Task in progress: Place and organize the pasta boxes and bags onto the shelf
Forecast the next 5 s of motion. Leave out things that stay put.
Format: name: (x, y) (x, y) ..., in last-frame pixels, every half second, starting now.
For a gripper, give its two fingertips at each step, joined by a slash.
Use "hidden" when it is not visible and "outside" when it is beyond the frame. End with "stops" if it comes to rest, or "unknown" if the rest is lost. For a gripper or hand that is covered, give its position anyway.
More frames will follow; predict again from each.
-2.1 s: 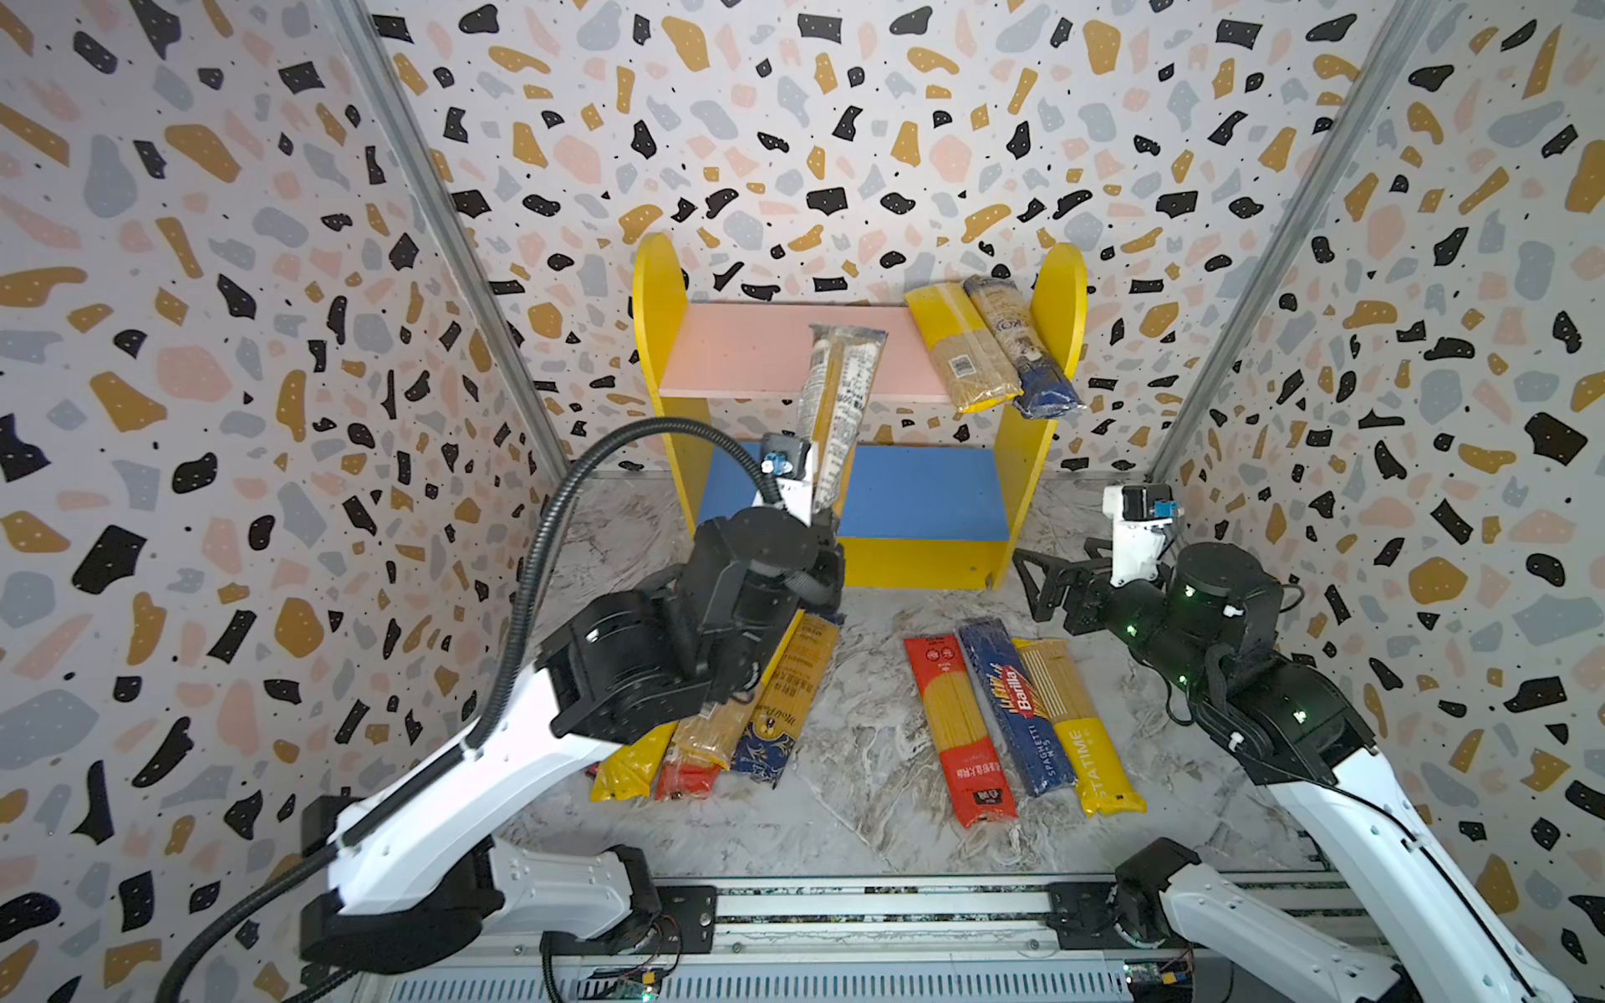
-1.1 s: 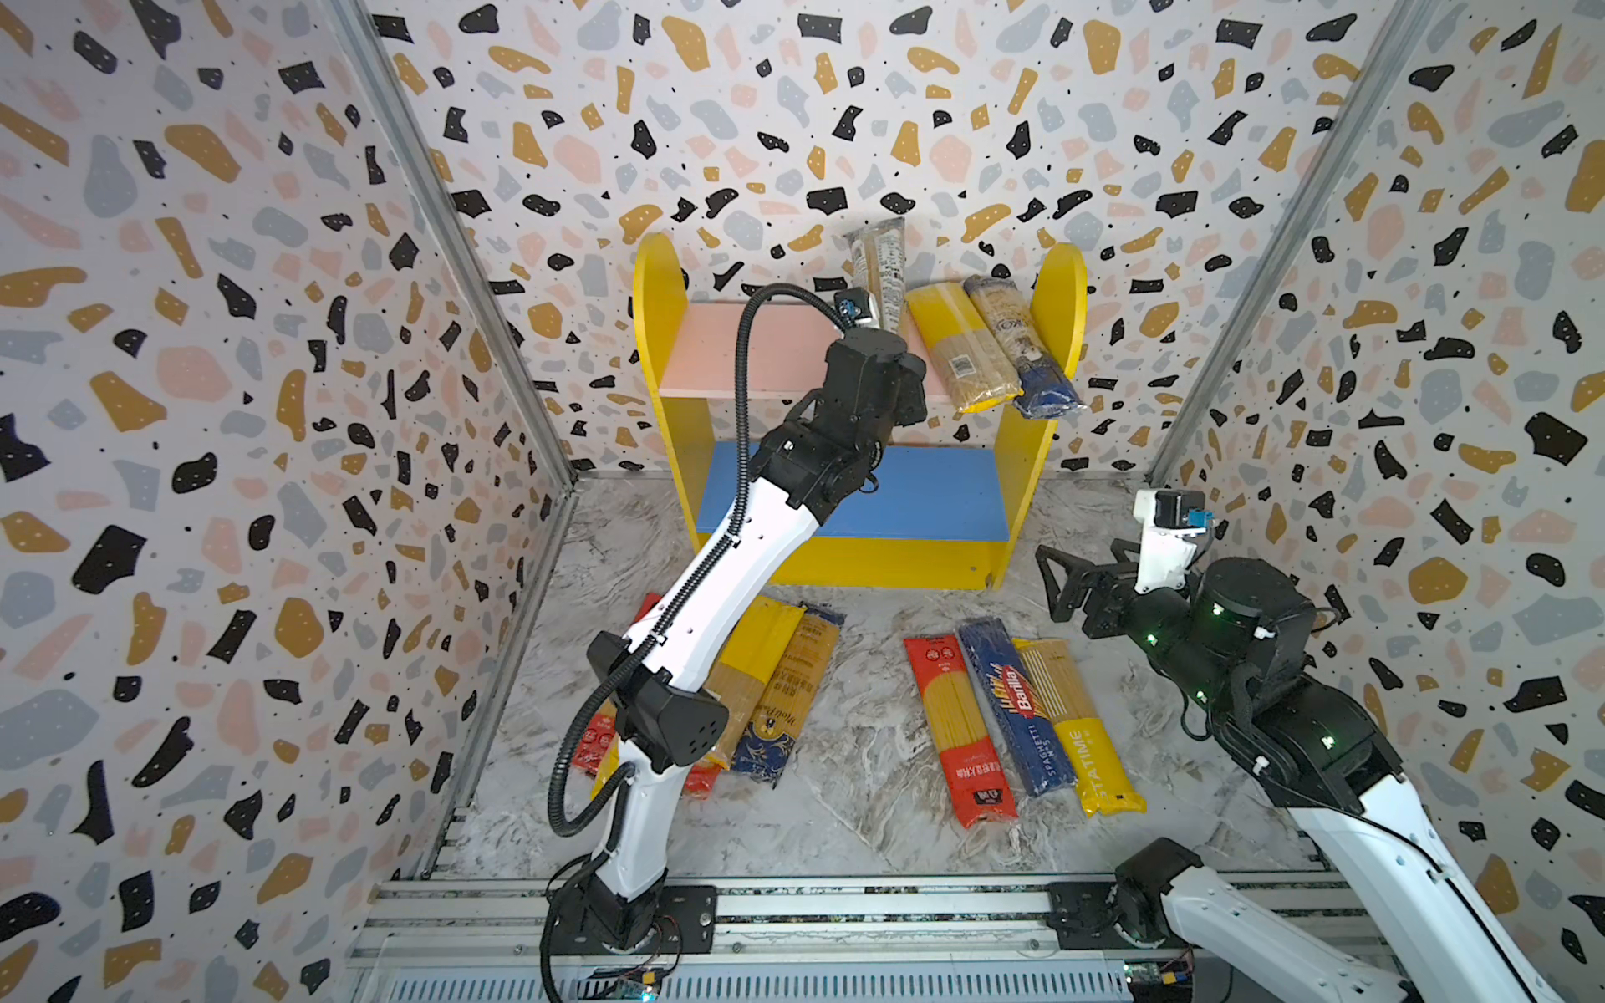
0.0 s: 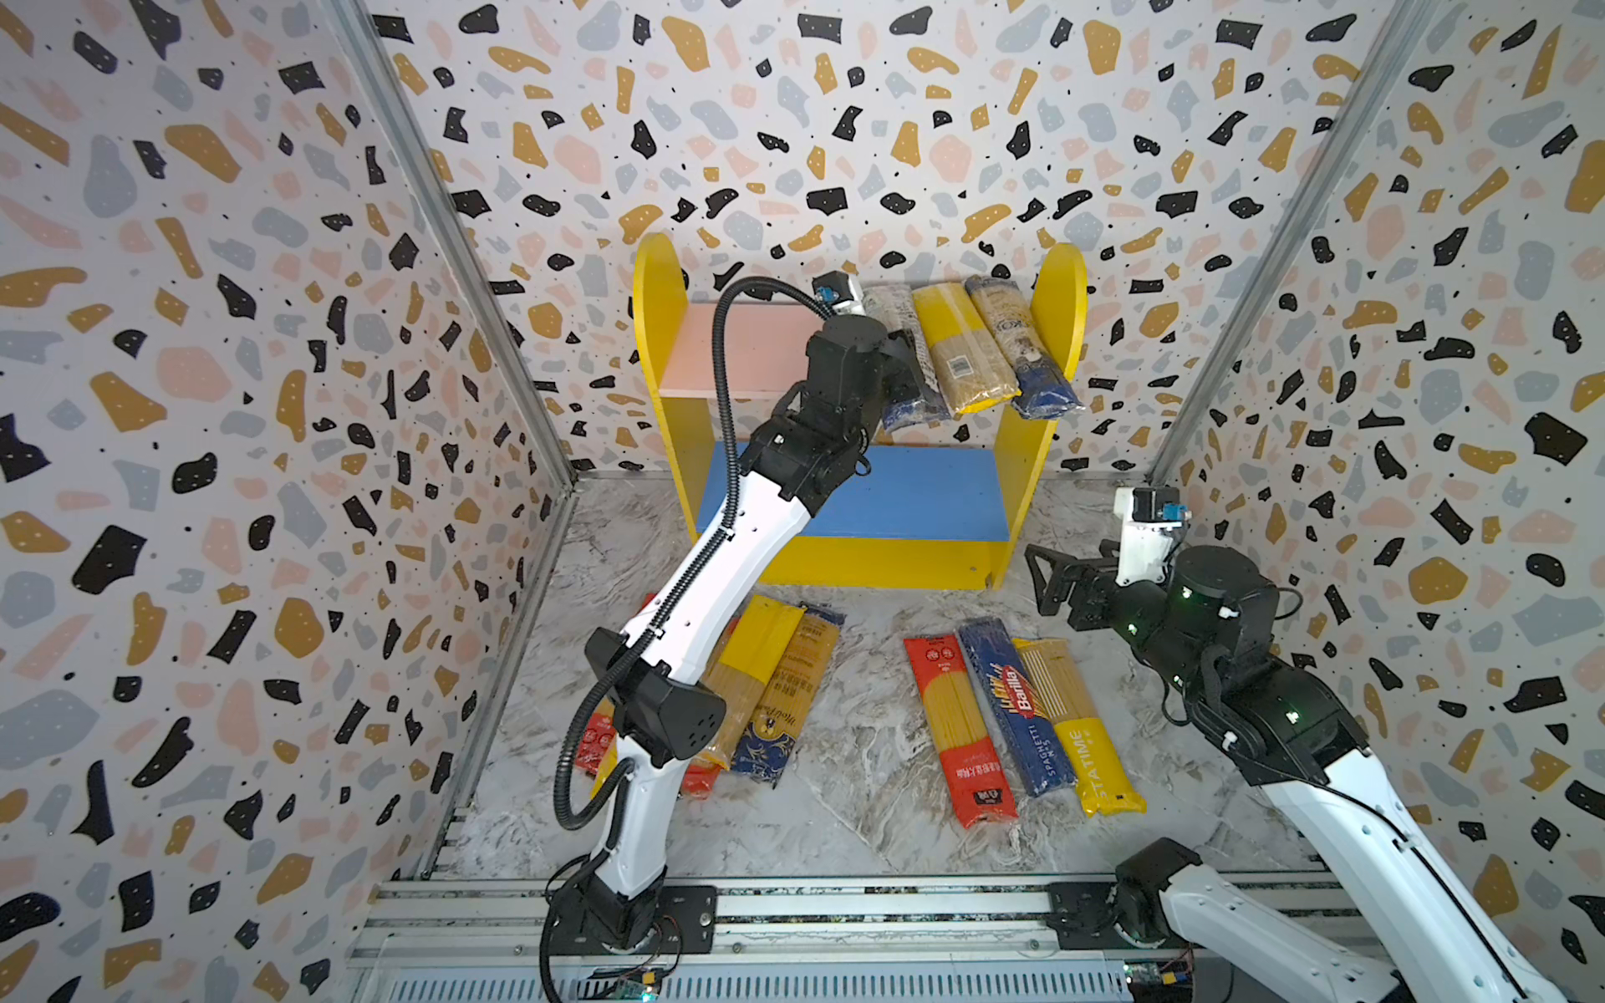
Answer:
red spaghetti bag with white label: (707, 705) (707, 705) (707, 705) (707, 705) (707, 705) (707, 705) (708, 704) (711, 703) (721, 700) (745, 695) (752, 690)
yellow spaghetti bag: (740, 682) (740, 682) (740, 682) (740, 682) (740, 682) (740, 682) (741, 681) (743, 678) (754, 675) (777, 670) (782, 664)
gold and navy spaghetti bag: (790, 692) (790, 692) (790, 692) (790, 692) (790, 692) (790, 692) (791, 692) (794, 692) (804, 691) (825, 687) (830, 687)
robot's left gripper: (871, 345)/(909, 332) (854, 342)/(886, 328) (883, 340)/(910, 327) (850, 360)/(899, 347) (729, 541)/(796, 536) (705, 644)/(769, 640) (672, 698)/(739, 687) (686, 705)/(750, 696) (708, 703)/(769, 697) (741, 693)/(796, 692) (754, 688)/(796, 689)
robot's right gripper: (1033, 547)/(1102, 543) (1035, 546)/(1103, 543) (1033, 546)/(1101, 544) (1030, 551)/(1098, 549) (1030, 555)/(1096, 551) (1026, 560)/(1092, 556) (1023, 571)/(1088, 568) (1011, 591)/(1074, 586) stops

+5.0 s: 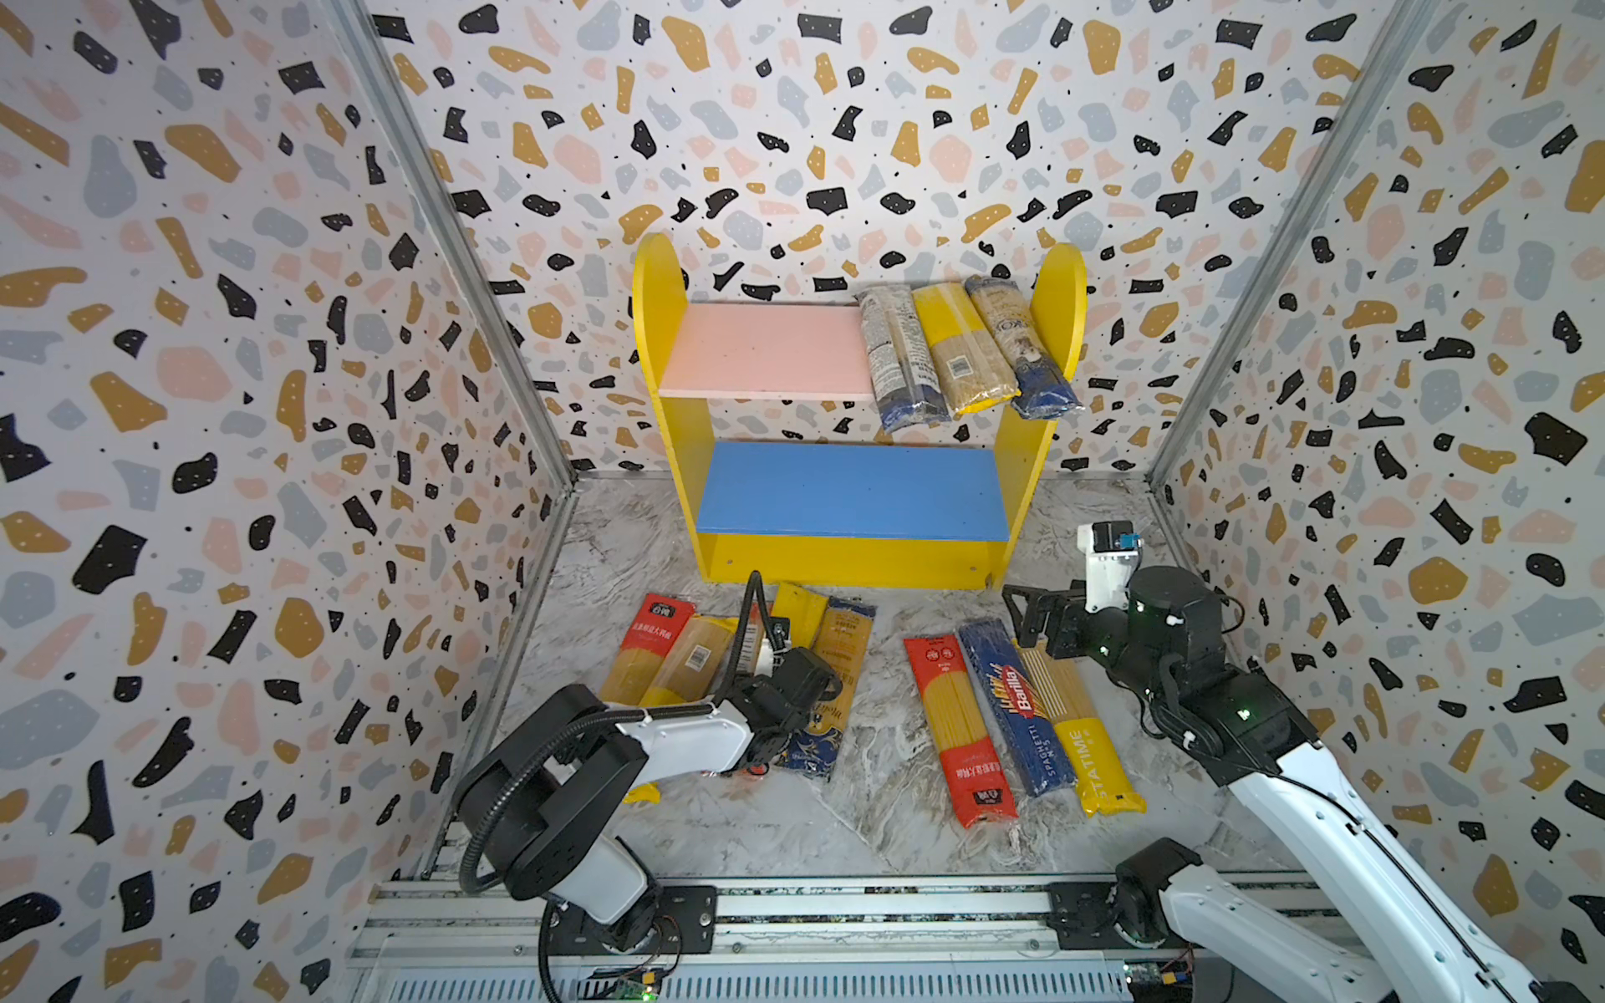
red spaghetti bag with white label: (752, 690) (755, 692) (757, 700) (761, 702) (780, 701) (791, 703) (785, 707) (785, 707) (785, 707) (783, 707) (771, 707)
yellow spaghetti bag: (782, 664) (785, 667) (790, 676) (796, 680) (815, 680) (830, 676) stops
gold and navy spaghetti bag: (830, 687) (835, 687) (838, 687) (844, 687) (863, 682) (881, 675) stops
robot's left gripper: (754, 688)/(796, 689) (763, 687)/(800, 689) (781, 691)/(793, 692) (781, 690)/(817, 693) (809, 693)/(846, 698) (798, 697)/(844, 702) (771, 701)/(818, 703) (744, 727)/(791, 724) (759, 736)/(806, 734) (765, 738)/(802, 736) (721, 745)/(772, 740)

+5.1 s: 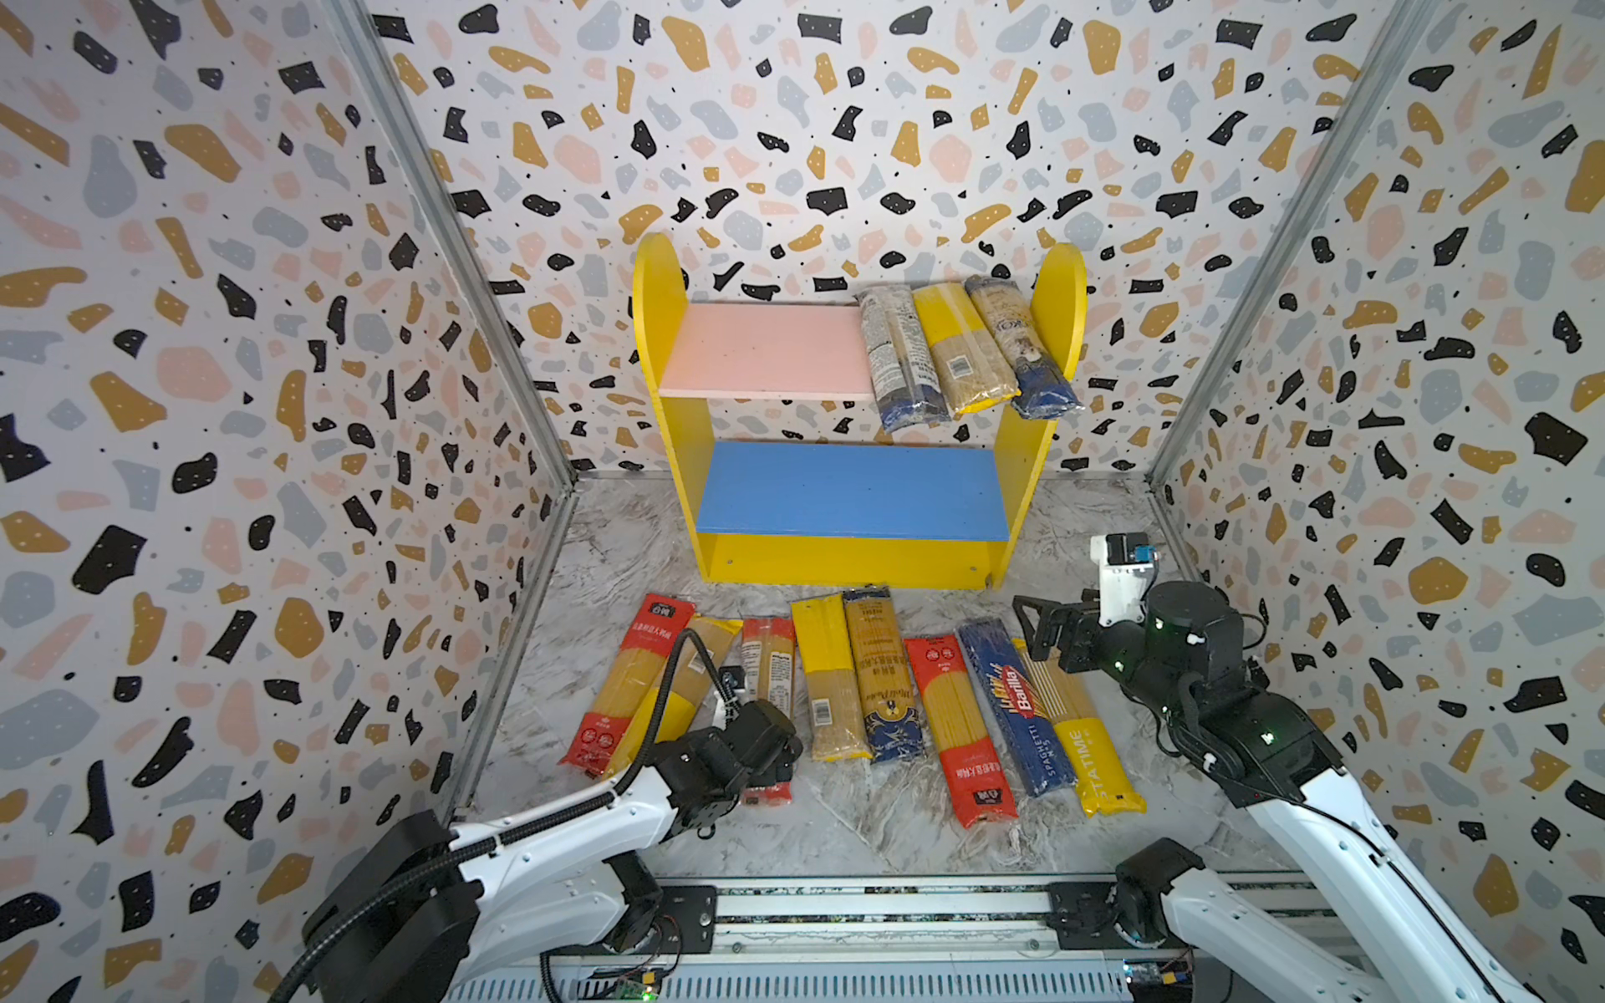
red spaghetti bag with white label: (767, 707) (767, 707) (767, 707) (767, 706) (765, 702) (767, 710) (763, 724) (766, 711) (757, 665) (747, 612) (791, 501)
robot's left gripper: (718, 746)/(781, 740) (727, 750)/(789, 744) (740, 738)/(802, 733) (745, 721)/(805, 717) (750, 717)/(787, 713) (755, 717)/(789, 713) (759, 733)/(772, 733) (757, 725)/(771, 726) (756, 684)/(770, 685) (741, 614)/(756, 615) (771, 520)/(788, 522)
robot's right gripper: (1019, 599)/(1083, 593) (1022, 598)/(1085, 593) (1019, 601)/(1082, 595) (1023, 596)/(1087, 590) (1017, 596)/(1081, 590) (1016, 595)/(1079, 590) (1014, 596)/(1075, 589) (1011, 594)/(1073, 587) (1007, 591)/(1069, 584) (1009, 577)/(1071, 569) (1013, 559)/(1076, 550)

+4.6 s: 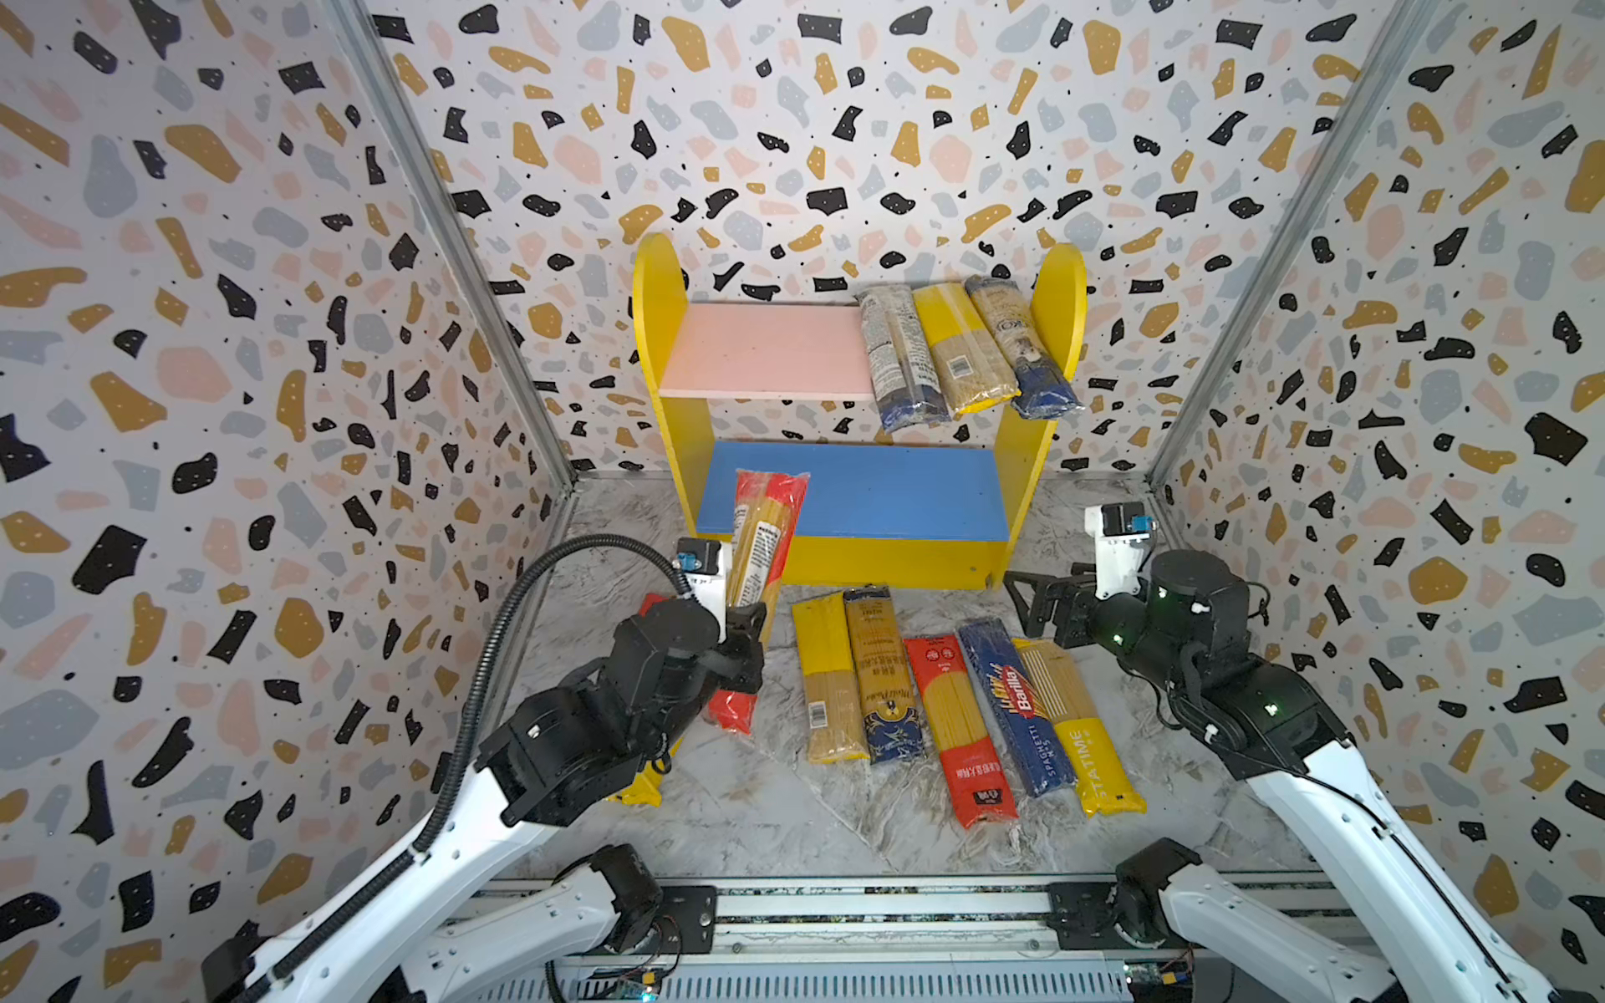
red spaghetti bag with white label: (750, 602) (797, 485) (856, 364) (845, 352) (835, 329) (831, 322) (840, 354) stops
robot's left gripper: (744, 604)/(760, 605) (776, 503)/(794, 505) (845, 345)/(863, 346) (833, 349)/(849, 348) (822, 334)/(837, 330) (824, 323)/(846, 316) (812, 288)/(843, 277) (781, 362)/(850, 351) (704, 510)/(778, 504) (735, 645)/(799, 640) (778, 705)/(841, 703)
robot's right gripper: (1009, 575)/(1071, 567) (1013, 556)/(1075, 548) (1013, 551)/(1077, 542) (1049, 504)/(1116, 484) (1031, 478)/(1096, 456) (1033, 476)/(1100, 455) (1041, 477)/(1110, 456) (1045, 487)/(1114, 465) (1041, 533)/(1106, 515) (1030, 567)/(1090, 552) (1023, 581)/(1083, 565)

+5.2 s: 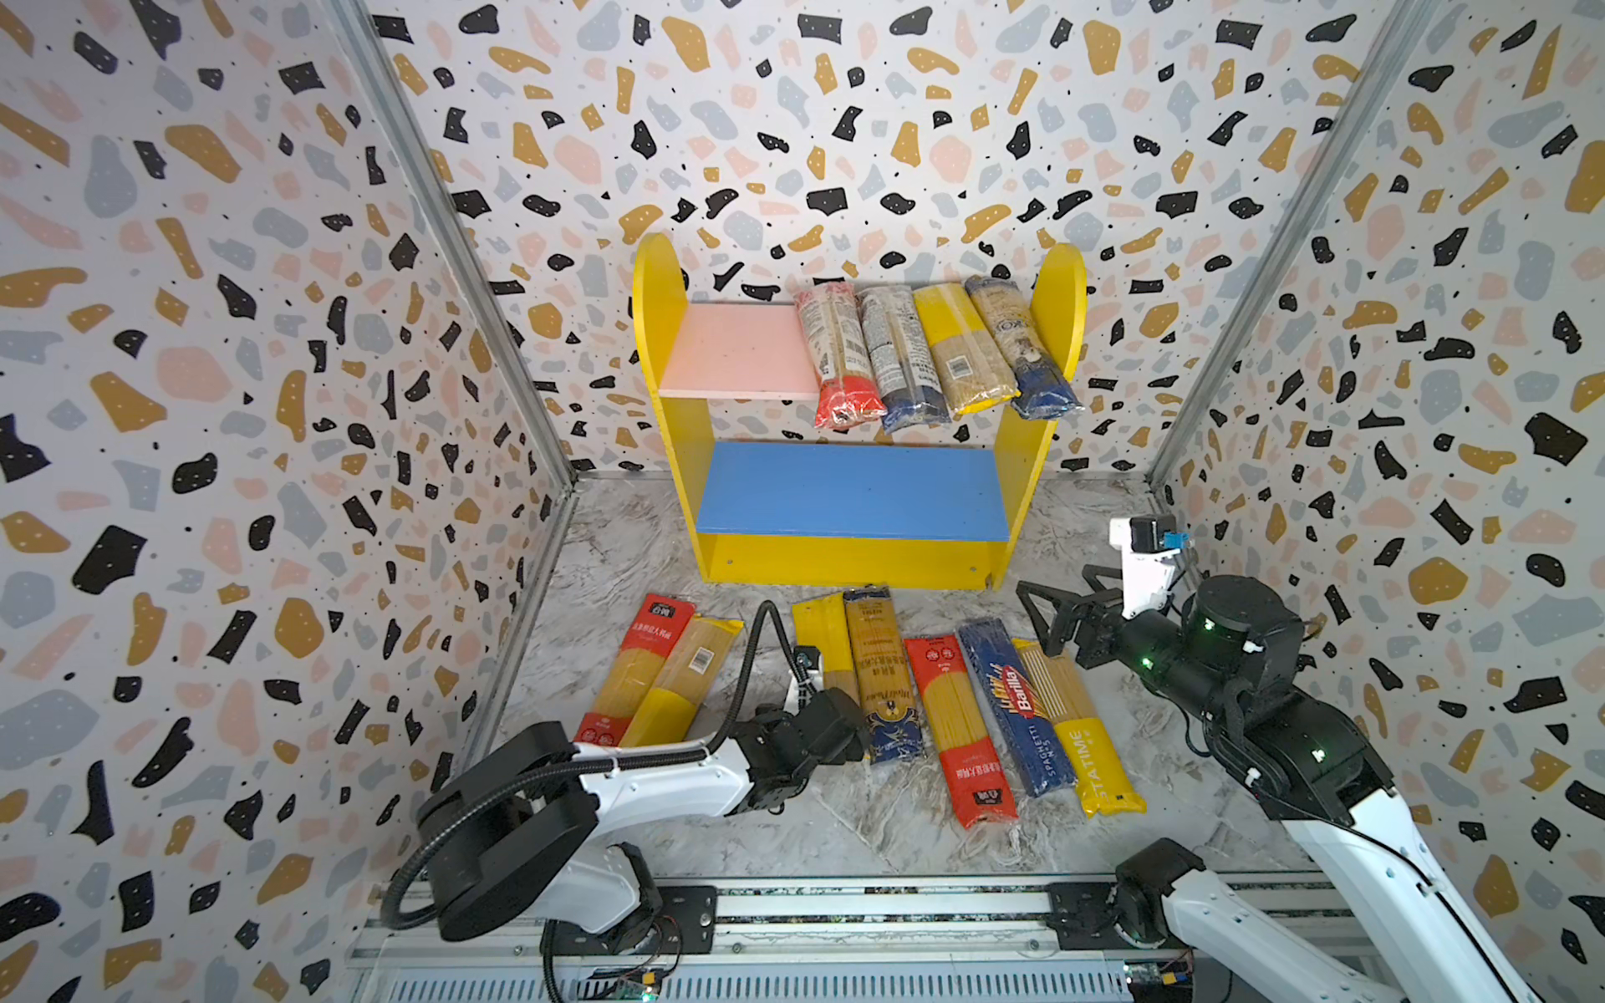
yellow spaghetti bag: (830, 677) (830, 677) (830, 677) (823, 679) (819, 680) (809, 687) (795, 700) (773, 681) (750, 630) (730, 572) (755, 486)
robot's left gripper: (791, 713)/(854, 713) (800, 710)/(862, 710) (798, 711)/(859, 710) (778, 719)/(840, 716) (786, 715)/(847, 713) (813, 701)/(833, 698) (796, 715)/(811, 714) (766, 707)/(782, 708) (727, 661)/(745, 661) (707, 604)/(727, 605) (746, 498)/(768, 502)

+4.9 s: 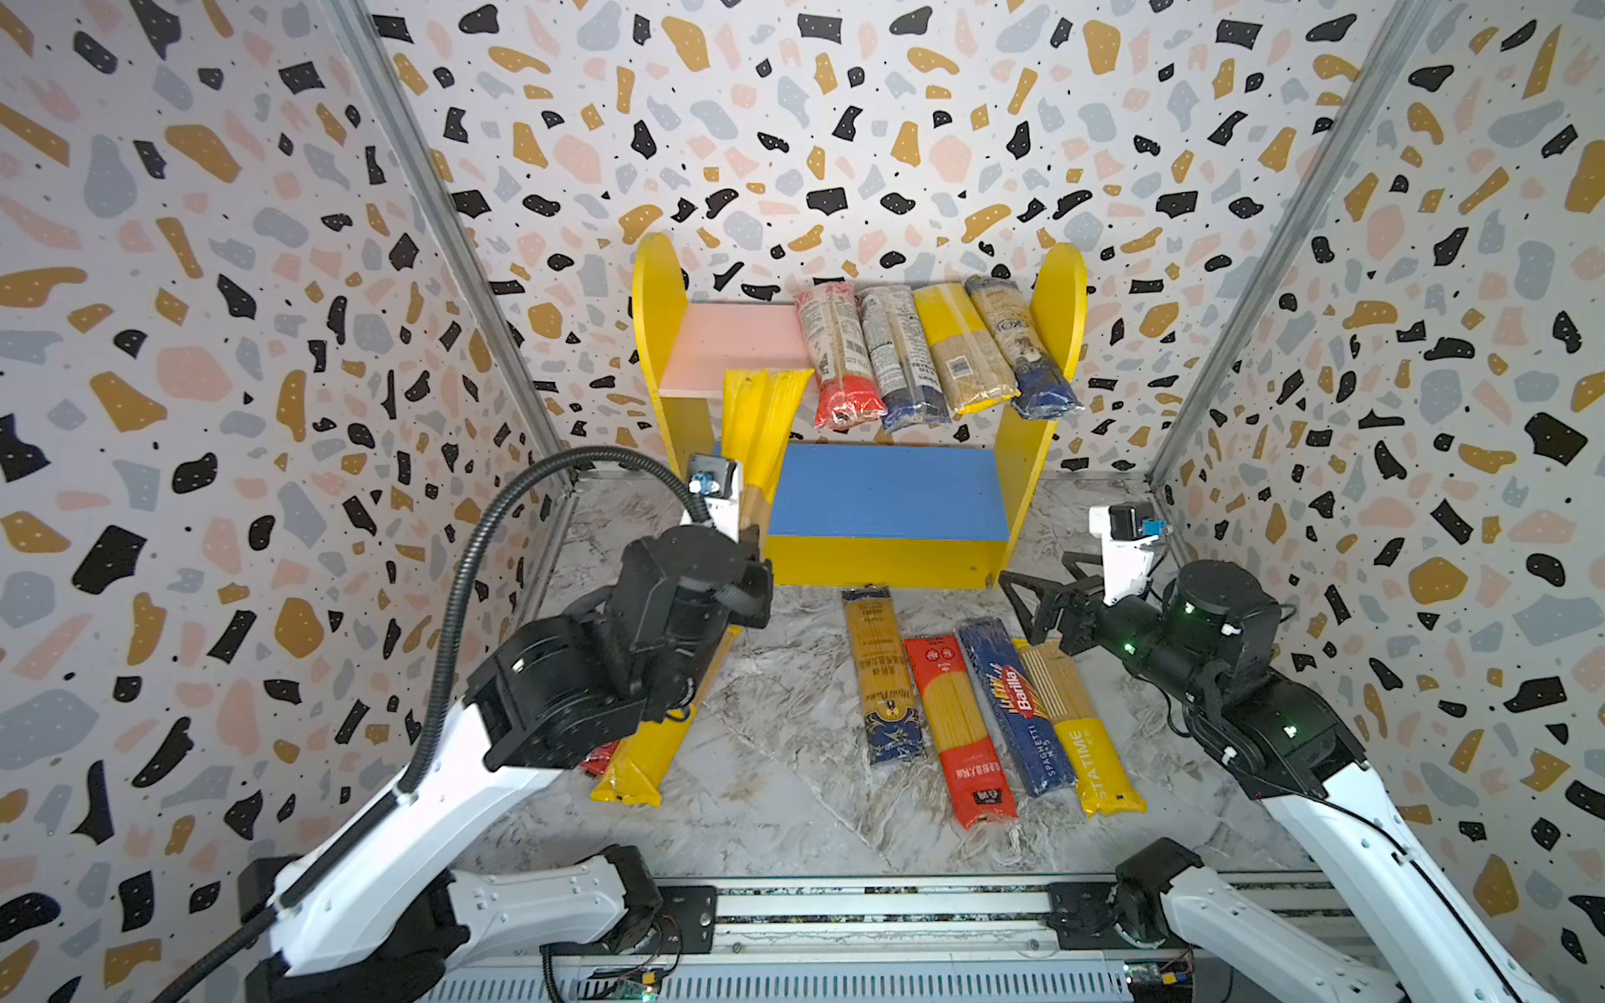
yellow spaghetti bag: (745, 507) (795, 406) (732, 344) (720, 341) (702, 341) stops
robot's left gripper: (731, 525)/(753, 527) (775, 411)/(797, 416) (723, 346)/(743, 350) (718, 348)/(736, 352) (685, 341)/(718, 349) (644, 302)/(718, 310) (626, 337)/(718, 339) (670, 482)/(756, 481) (767, 620)/(839, 628) (841, 687)/(906, 701) (858, 706)/(921, 718)
robot's right gripper: (1003, 575)/(1061, 557) (1012, 549)/(1071, 527) (1007, 505)/(1069, 484) (993, 491)/(1057, 473) (988, 491)/(1052, 473) (989, 491)/(1054, 473) (1009, 494)/(1075, 475) (1013, 556)/(1077, 534) (1014, 591)/(1076, 570) (1035, 597)/(1099, 576) (1030, 612)/(1094, 593)

